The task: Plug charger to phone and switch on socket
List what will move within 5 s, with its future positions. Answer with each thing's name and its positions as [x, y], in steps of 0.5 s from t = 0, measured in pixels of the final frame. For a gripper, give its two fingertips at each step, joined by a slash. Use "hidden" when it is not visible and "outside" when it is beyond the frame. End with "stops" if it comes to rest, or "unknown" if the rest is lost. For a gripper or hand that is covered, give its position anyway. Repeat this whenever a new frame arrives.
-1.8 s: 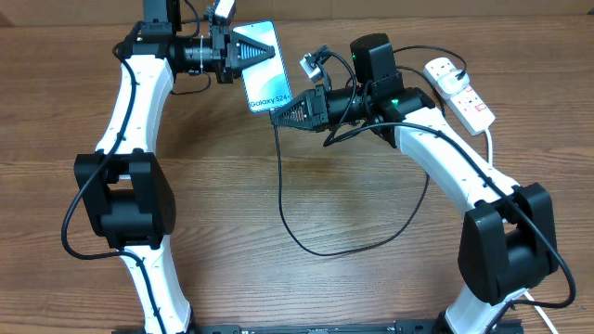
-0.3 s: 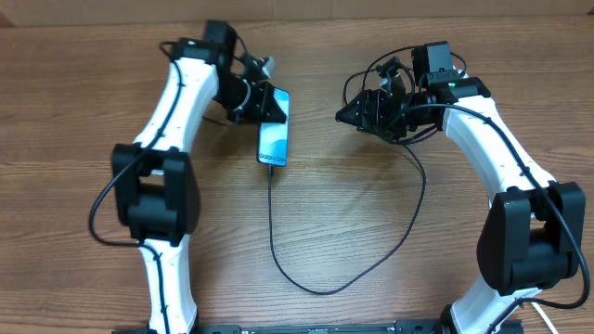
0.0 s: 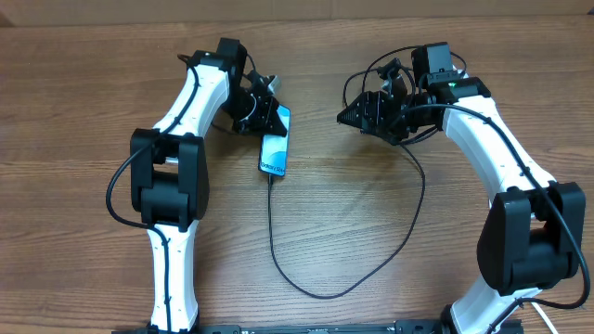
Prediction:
blue-screen smartphone: [275, 140] [267, 142] [263, 143] [263, 143] [261, 144] [260, 145] [261, 147] [265, 148] [262, 148] [259, 148] [256, 148]
robot's left gripper: [282, 132]/[282, 132] [273, 134]/[273, 134] [267, 136]/[268, 136] [262, 137]/[268, 136] [263, 138]/[263, 138] [261, 139]/[264, 138] [264, 139]/[264, 139] [262, 140]/[268, 139] [257, 141]/[266, 139] [241, 142]/[260, 139] [230, 142]/[258, 139]
robot's right gripper: [341, 120]/[362, 128] [339, 121]/[360, 128] [339, 121]/[360, 129] [338, 122]/[359, 129] [338, 122]/[359, 129] [339, 123]/[361, 130] [316, 136]/[325, 137] [304, 141]/[313, 142] stops

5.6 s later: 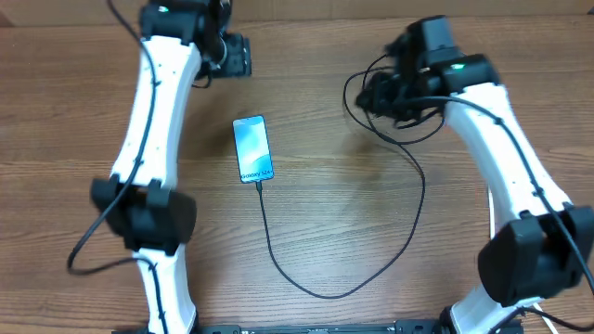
robot's left gripper: [212, 70]/[245, 66] [197, 47]/[237, 43] [185, 47]/[240, 40] stops
robot's right gripper: [361, 103]/[374, 106] [426, 87]/[446, 97] [498, 51]/[539, 69] [489, 61]/[528, 76] [487, 75]/[522, 93] [476, 83]/[509, 101] [476, 82]/[508, 101] [473, 87]/[505, 106] [472, 89]/[504, 108] stops

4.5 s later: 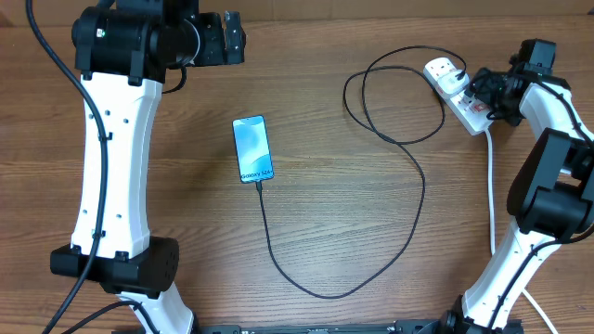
robot's right gripper: [470, 89]/[501, 108] [469, 91]/[502, 112] [500, 75]/[538, 100] [501, 71]/[545, 96] [461, 78]/[514, 92] [474, 104]/[533, 115] [474, 107]/[532, 119] [475, 107]/[534, 119] [474, 98]/[534, 106] [454, 129]/[512, 130] [452, 153]/[508, 153]

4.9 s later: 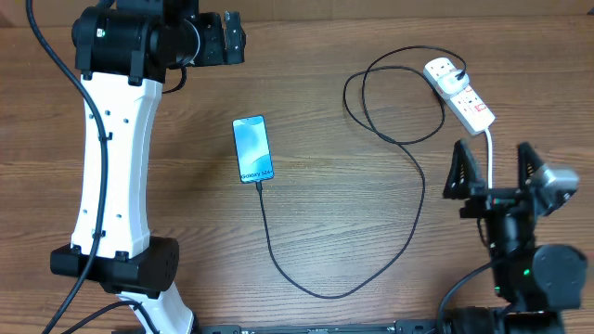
robot's left gripper: [183, 47]/[237, 40] [183, 47]/[237, 40] [183, 47]/[237, 40] [183, 47]/[237, 40] [183, 47]/[237, 40] [162, 41]/[220, 36] [142, 104]/[202, 111] [164, 174]/[218, 186] [170, 190]/[221, 201] stops
robot's right gripper: [459, 145]/[517, 145] [440, 173]/[492, 172] [427, 184]/[474, 182] [420, 188]/[467, 185] stops

